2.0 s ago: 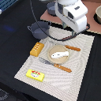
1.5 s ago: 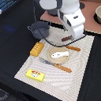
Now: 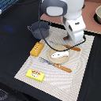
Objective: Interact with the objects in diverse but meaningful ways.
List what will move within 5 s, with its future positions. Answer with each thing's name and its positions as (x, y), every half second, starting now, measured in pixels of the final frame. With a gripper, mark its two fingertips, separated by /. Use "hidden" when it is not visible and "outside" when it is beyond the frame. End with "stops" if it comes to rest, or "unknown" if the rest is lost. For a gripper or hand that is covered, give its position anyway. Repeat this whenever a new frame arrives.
brown toy sausage: (70, 37) (71, 29) (72, 24) (69, 23) (65, 18) (59, 13) (52, 14) (47, 16) (41, 18) (38, 19) (36, 21)
gripper: (70, 37)/(68, 34) (73, 28)/(71, 25) (73, 22)/(71, 19) (71, 23)/(68, 20) (67, 16)/(64, 14) (59, 11)/(57, 9) (53, 13)/(50, 10) (47, 16)/(45, 13) (40, 17)/(38, 15) (37, 18)/(35, 15) (35, 20)/(34, 17)

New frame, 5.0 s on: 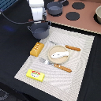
brown toy sausage: (36, 21) (38, 25) (39, 29) (41, 32) (41, 32) (41, 32) (41, 32) hidden hidden hidden hidden
gripper: (35, 20)/(34, 17) (35, 21)/(34, 19) (35, 22)/(35, 19) (35, 22)/(35, 19) (39, 19)/(38, 17) (43, 22)/(42, 19) (43, 28)/(42, 24) (42, 32)/(41, 29) (40, 35)/(40, 32) (41, 36)/(40, 33) (41, 36)/(41, 33)

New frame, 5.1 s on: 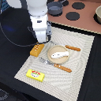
gray two-handled pot: (40, 30) (42, 27) (45, 23) (47, 19) (53, 9) (59, 7) (63, 7) (66, 6) (69, 4) (73, 10) (74, 10)
gripper: (41, 36)/(41, 33) (41, 36)/(41, 33) (44, 34)/(43, 31) (49, 20)/(48, 17) (56, 7)/(54, 4) (63, 6)/(61, 3) (68, 7)/(66, 4) (72, 4)/(70, 1) (76, 3)/(73, 1) (79, 9)/(76, 7) (80, 9)/(77, 7)

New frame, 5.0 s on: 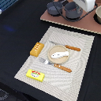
brown toy sausage: (74, 10) (72, 7) (72, 8) (72, 11) (72, 12) (72, 12) hidden hidden (74, 11) stops
gray two-handled pot: (74, 10) (71, 7) (72, 8) (72, 11) (71, 11) (72, 11) (73, 11) (75, 11) stops
gripper: (80, 9)/(77, 7) (79, 5)/(76, 2) (79, 6)/(76, 4) (78, 10)/(76, 8) (78, 12)/(76, 10) (79, 13)/(76, 10) (81, 11)/(78, 9) (82, 10)/(79, 8) (81, 10)/(79, 8) (85, 1)/outside outside

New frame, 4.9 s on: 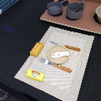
white toy fish: (60, 55) (60, 55) (60, 55) (60, 55) (60, 55) (60, 55) (60, 55) (60, 55) (61, 54) (65, 48) (71, 38)
gripper: outside outside (83, 8)/(80, 5) (77, 21)/(75, 18) (70, 34)/(69, 30) (65, 44)/(64, 40) (61, 51)/(61, 47) (60, 55)/(60, 51) (60, 55)/(60, 51) (66, 47)/(65, 43) (72, 36)/(71, 32)

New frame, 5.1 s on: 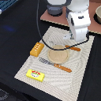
white toy fish: (72, 36) (71, 36) (70, 37) stops
gripper: (72, 35)/(71, 31) (70, 34)/(69, 31) (68, 34)/(67, 31) (69, 31)/(67, 28) (63, 28)/(61, 25) (55, 28)/(54, 25) (50, 30)/(48, 27) (49, 30)/(46, 28) (44, 35)/(41, 32) (39, 39)/(36, 36) (39, 40)/(35, 39)

